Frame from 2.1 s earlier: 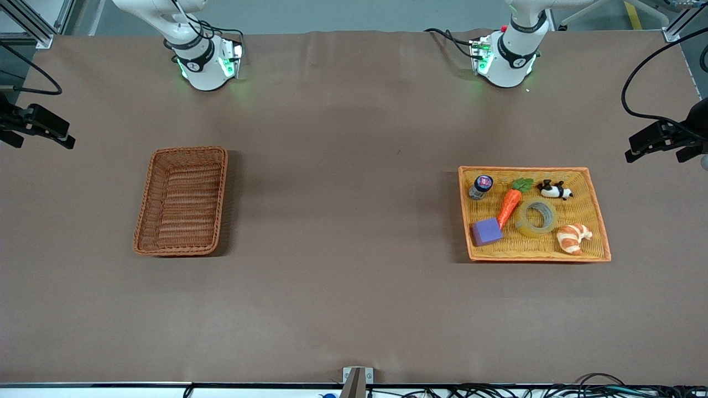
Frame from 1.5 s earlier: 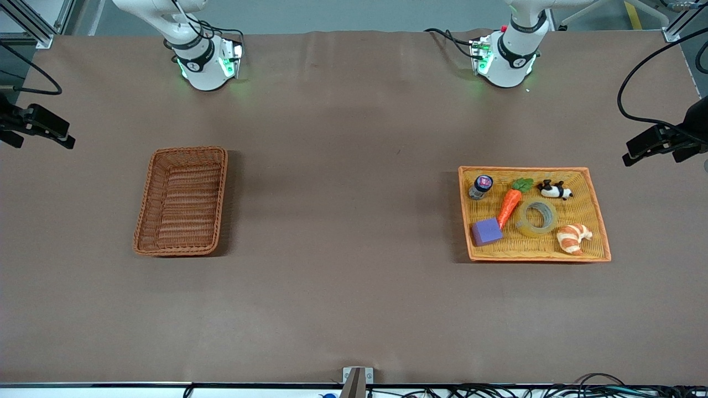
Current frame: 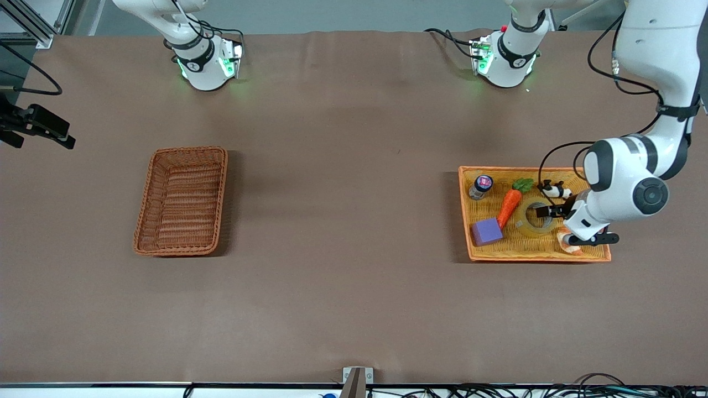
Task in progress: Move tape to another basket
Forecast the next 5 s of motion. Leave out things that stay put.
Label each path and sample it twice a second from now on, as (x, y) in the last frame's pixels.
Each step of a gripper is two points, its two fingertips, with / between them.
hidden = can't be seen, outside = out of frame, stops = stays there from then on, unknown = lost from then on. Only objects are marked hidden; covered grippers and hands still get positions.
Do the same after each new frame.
yellowish tape roll: (537, 218) (537, 218) (553, 215) (502, 197) (413, 186) (351, 193) (312, 206) (310, 213) stops
robot's left gripper: (540, 214)/(569, 212) (539, 216)/(555, 215) (564, 214)/(572, 214) (525, 197)/(533, 197) (423, 181)/(431, 182) (348, 195)/(355, 195) (321, 202)/(328, 202) (307, 198)/(324, 198) (326, 199)/(359, 197) (396, 208)/(433, 207) (486, 192)/(528, 192)
robot's right gripper: (23, 143)/(71, 144) (23, 143)/(71, 144) (23, 143)/(71, 144) (23, 143)/(71, 144) (23, 143)/(70, 144) (22, 143)/(70, 144) (23, 143)/(71, 144) (27, 145)/(74, 146) (78, 177)/(122, 173) (212, 201)/(249, 197) (262, 210)/(293, 203)

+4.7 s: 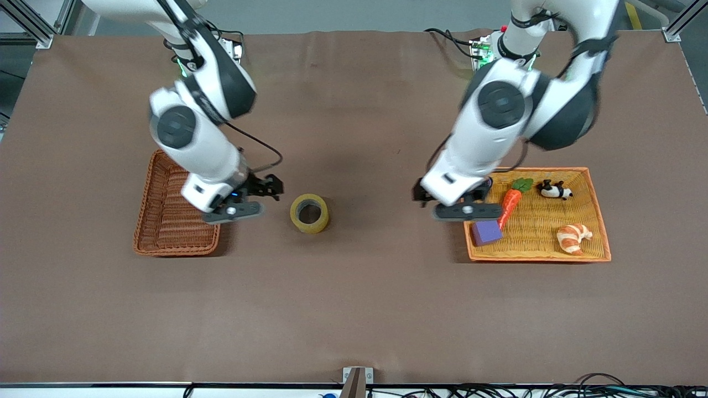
yellowish tape roll: (310, 213) (310, 213) (310, 213) (310, 213) (309, 213) (287, 214) (226, 219) (183, 204) (175, 200) (183, 199) (190, 198)
robot's left gripper: (424, 204)/(462, 203) (524, 183)/(569, 184) (577, 160)/(625, 161) (582, 159)/(628, 159) (589, 161)/(634, 160) (582, 162)/(627, 162) (576, 170)/(619, 167) (580, 169)/(623, 166) stops
robot's right gripper: (242, 204)/(276, 198) (277, 214)/(307, 207) (288, 215)/(316, 208) (286, 217)/(310, 210) (291, 217)/(302, 213) (281, 222)/(288, 221) (199, 225)/(207, 224) (142, 208)/(150, 207) (164, 201)/(171, 200) (167, 203)/(181, 200) (122, 206)/(157, 202)

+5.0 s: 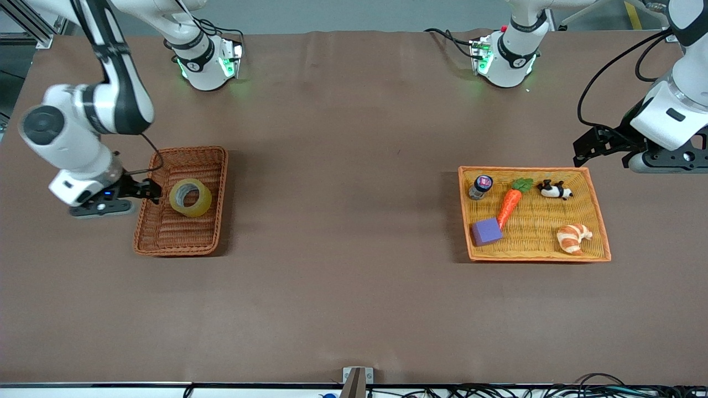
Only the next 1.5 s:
robot's right gripper: (120, 205)/(155, 201) (73, 183)/(117, 184) (34, 137)/(80, 140) (25, 130)/(71, 133)

